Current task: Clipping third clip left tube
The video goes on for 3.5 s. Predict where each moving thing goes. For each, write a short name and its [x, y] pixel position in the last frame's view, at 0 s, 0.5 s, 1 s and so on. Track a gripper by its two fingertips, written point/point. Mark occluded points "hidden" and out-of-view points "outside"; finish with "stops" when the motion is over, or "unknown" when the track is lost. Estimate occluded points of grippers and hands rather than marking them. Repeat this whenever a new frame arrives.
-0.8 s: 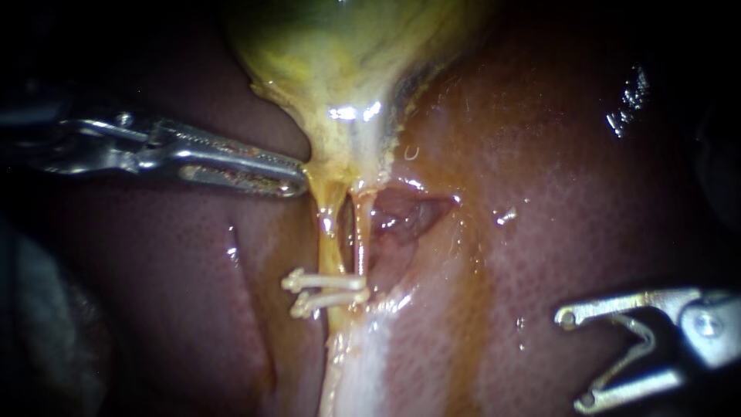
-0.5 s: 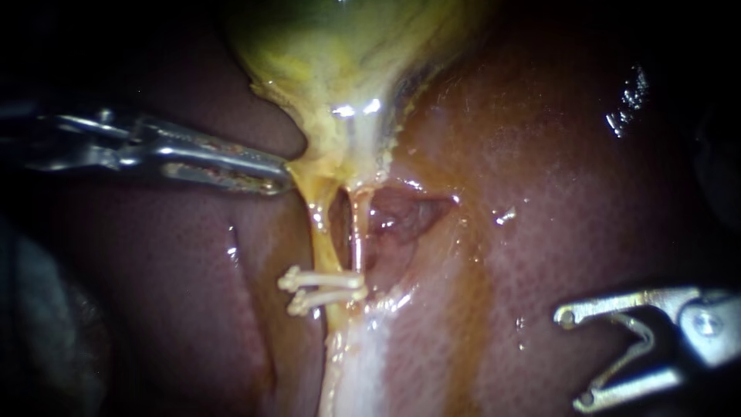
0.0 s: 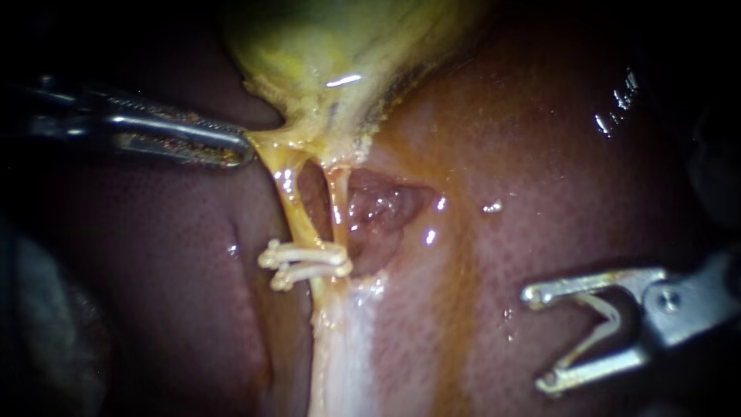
white surgical clip: [582, 326] [415, 257] [370, 204] [339, 206] [307, 209] [289, 195] [288, 182] [291, 185]
yellow tissue tube: [298, 217] [298, 217] [298, 217] [298, 218] [299, 219] [306, 211] stops
right gripper: [527, 295]/[543, 386] [358, 228]/[364, 314] [322, 178]/[316, 247] [294, 183]/[286, 246] [266, 187]/[255, 246] [246, 173]/[234, 230] [239, 169]/[229, 208] [242, 181]/[239, 199]

